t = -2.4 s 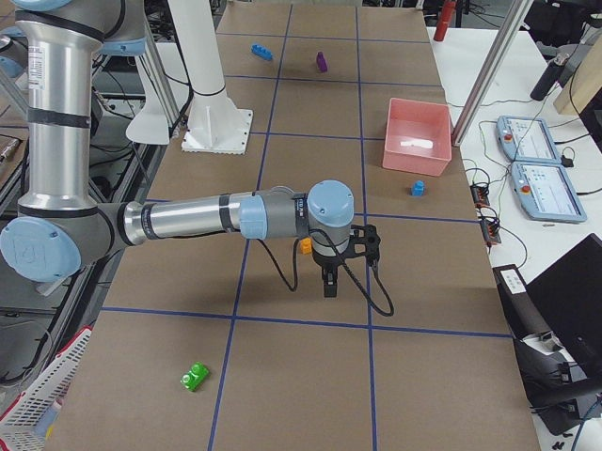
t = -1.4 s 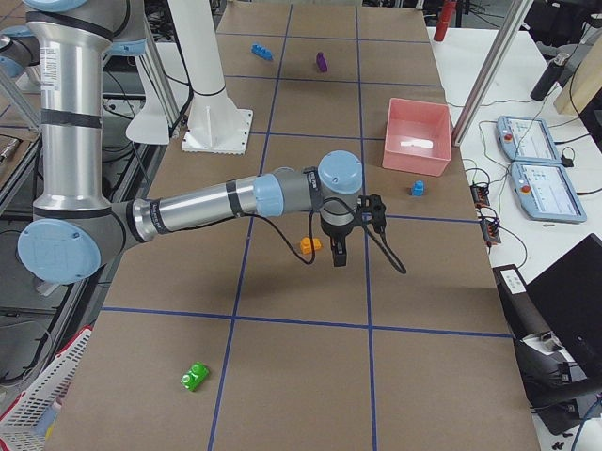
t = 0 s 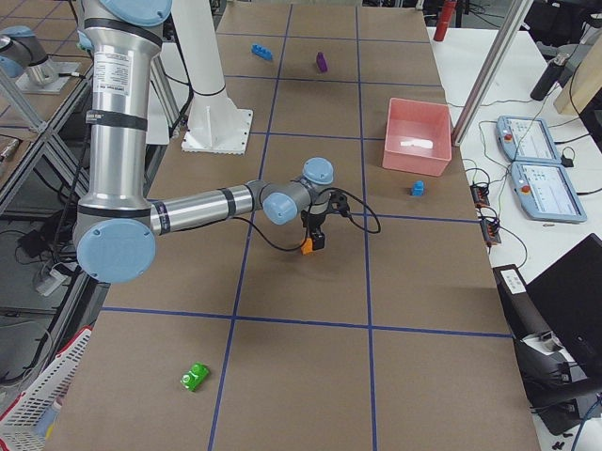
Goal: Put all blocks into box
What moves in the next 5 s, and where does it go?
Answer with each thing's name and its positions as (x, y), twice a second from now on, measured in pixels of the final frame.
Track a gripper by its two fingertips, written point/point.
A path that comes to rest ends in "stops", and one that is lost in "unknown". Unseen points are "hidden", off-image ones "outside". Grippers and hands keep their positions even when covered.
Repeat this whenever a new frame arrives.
orange block: (309, 245) (309, 245) (309, 245) (330, 220) (350, 195) (368, 165) (383, 134) (388, 123) (392, 113) (396, 105) (401, 100)
robot's left gripper: outside outside outside outside (334, 12)/(325, 19) (325, 33)/(314, 40) (326, 45)/(316, 52) (329, 51)/(318, 58) (326, 57)/(315, 64) (325, 59)/(315, 66) (322, 63)/(318, 66)
robot's right gripper: (306, 228)/(315, 249) (304, 237)/(312, 257) (305, 243)/(308, 251) (315, 227)/(318, 235) (338, 198)/(340, 208) (363, 160)/(362, 170) (378, 127)/(375, 136) (384, 107)/(380, 114) (388, 106)/(383, 113) (391, 101)/(386, 108) (396, 97)/(392, 104)

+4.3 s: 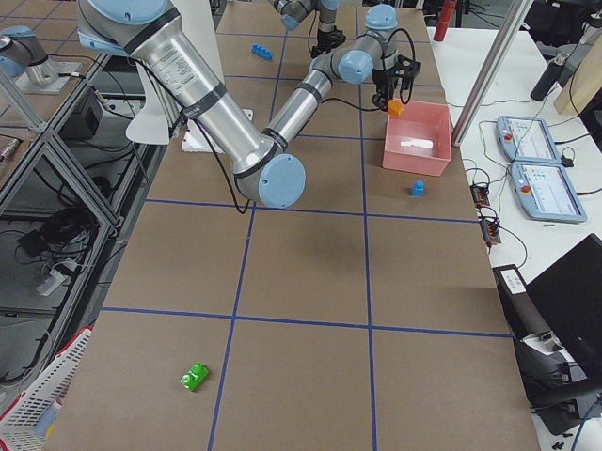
orange block: (394, 107) (399, 102) (407, 103) (417, 109) (418, 117) (413, 128) (408, 138) (407, 143) (407, 146) (407, 148) hidden
purple block: hidden hidden hidden (321, 49) (328, 48) (340, 46) (353, 44) (373, 60) (398, 85) (411, 102) (407, 109)
robot's left gripper: (326, 58)/(315, 65) (324, 61)/(316, 66) (321, 59)/(316, 62) (317, 49)/(313, 52) (325, 45)/(320, 48) (334, 41)/(331, 44) (347, 42)/(344, 45) (375, 59)/(375, 62) (401, 88)/(403, 90) (412, 105)/(414, 108) (412, 109)/(414, 113)
robot's right gripper: (389, 104)/(385, 111) (394, 99)/(390, 106) (399, 94)/(395, 101) (413, 101)/(410, 108) (414, 120)/(412, 127) (414, 118)/(412, 128) (426, 102)/(425, 121) (439, 129)/(443, 150) (436, 167)/(445, 188) (423, 177)/(432, 197) (417, 175)/(428, 194)

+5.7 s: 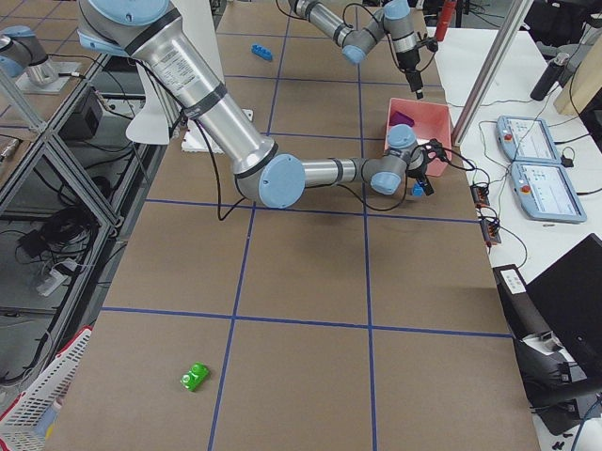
small blue block: (418, 188) (418, 188) (418, 188) (419, 186) (431, 169) (440, 152) (431, 133) (423, 116) hidden hidden hidden
robot's left gripper: (414, 91)/(419, 98) (411, 65)/(416, 69) (397, 49)/(402, 50) (378, 42)/(380, 45) (352, 44)/(352, 47) (329, 44)/(326, 49) (310, 44)/(304, 52) (296, 37)/(289, 46) (282, 38)/(274, 45) (271, 39)/(262, 47) (267, 40)/(257, 48)
robot's right gripper: (418, 175)/(429, 193) (416, 175)/(427, 192) (413, 181)/(423, 197) (415, 189)/(419, 196) (426, 179)/(430, 186) (437, 147)/(440, 155) (429, 119)/(431, 127) (421, 115)/(422, 123) (422, 103)/(424, 122) (422, 94)/(423, 115) (407, 110)/(407, 131)

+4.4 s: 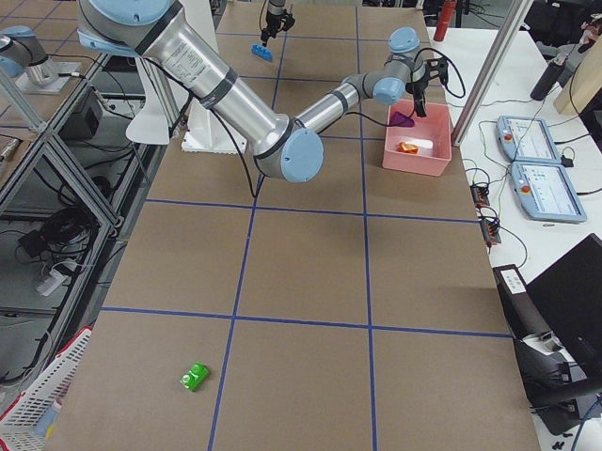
long blue block: (262, 53) (262, 53) (262, 53) (260, 52) (257, 49) (270, 46) (283, 44) (306, 40) (329, 38) (347, 40) (356, 43)
robot's left gripper: (272, 39)/(263, 47) (267, 40)/(258, 47) (266, 45)/(257, 52) (261, 51)/(254, 56) (256, 49)/(253, 52) (258, 41)/(255, 43) (276, 43)/(274, 45) (306, 43)/(305, 44) (328, 39)/(327, 41) (345, 41)/(345, 43) (360, 47)/(361, 48)
robot's right gripper: (422, 95)/(424, 116) (410, 106)/(410, 127) (376, 141)/(380, 162) (358, 168)/(362, 188) (341, 181)/(348, 201) (317, 211)/(326, 233) (288, 256)/(298, 280) (261, 294)/(274, 319) (231, 322)/(247, 347) (203, 349)/(219, 375) (183, 359)/(199, 386)

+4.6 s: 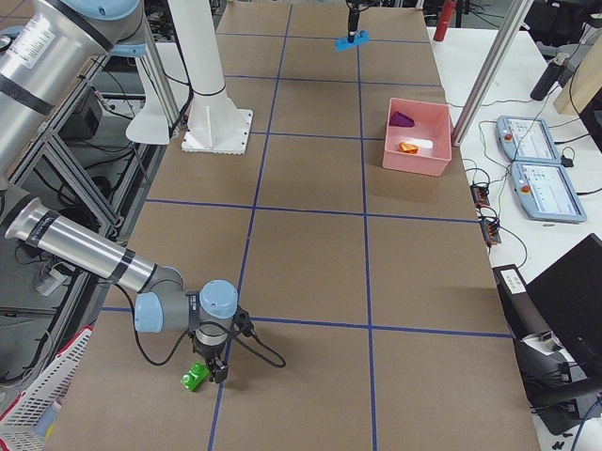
long blue block: (351, 40) (358, 43) (365, 46) (372, 51) (387, 72) (401, 92) (409, 113) (396, 136) stops
green block: (195, 377) (194, 378) (193, 379) (195, 378) (217, 361) (240, 343) (272, 319) (328, 276) (363, 227) (387, 178) (411, 130)
robot's left gripper: (348, 42)/(349, 44) (362, 48)/(362, 49) (364, 49)/(365, 50) (369, 50)/(370, 52) (387, 60)/(388, 62) (414, 90)/(418, 91) (403, 114)/(409, 115) (402, 104)/(413, 107) (408, 76)/(421, 77) (405, 51)/(414, 52) (399, 33)/(407, 35)
robot's right gripper: (198, 351)/(214, 378) (184, 359)/(200, 386) (194, 365)/(207, 388) (190, 375)/(195, 386) (193, 366)/(197, 377) (224, 349)/(228, 361) (275, 313)/(281, 324) (329, 275)/(335, 285) (376, 191)/(381, 201) (400, 131)/(403, 139) (419, 109)/(422, 117)

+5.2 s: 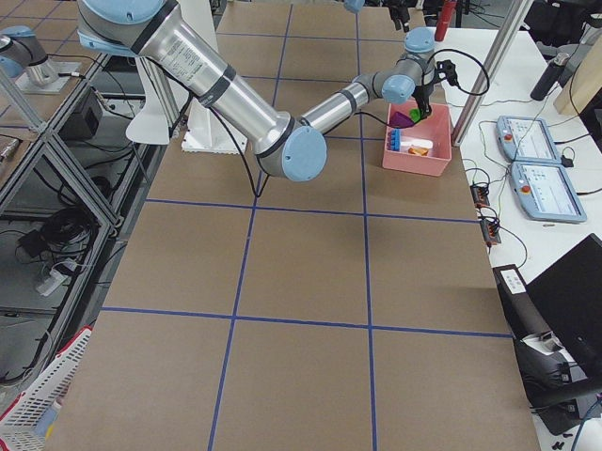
green block: (419, 114) (411, 131) (406, 144) (405, 147) hidden hidden hidden (405, 148) stops
robot's left gripper: (398, 31)/(405, 33) (397, 28)/(405, 31) (396, 26)/(402, 30) (392, 11)/(391, 21) outside/(380, 2) outside/(369, 2) outside/(358, 5) outside/(347, 7) outside/(341, 2) outside outside
robot's right gripper: (421, 111)/(423, 118) (421, 111)/(424, 117) (423, 100)/(429, 117) (421, 96)/(429, 114) (406, 129)/(413, 150) (397, 168)/(403, 191) (383, 230)/(388, 257) (359, 260)/(363, 290) (344, 266)/(345, 298) (336, 273)/(336, 306) (332, 277)/(331, 310)

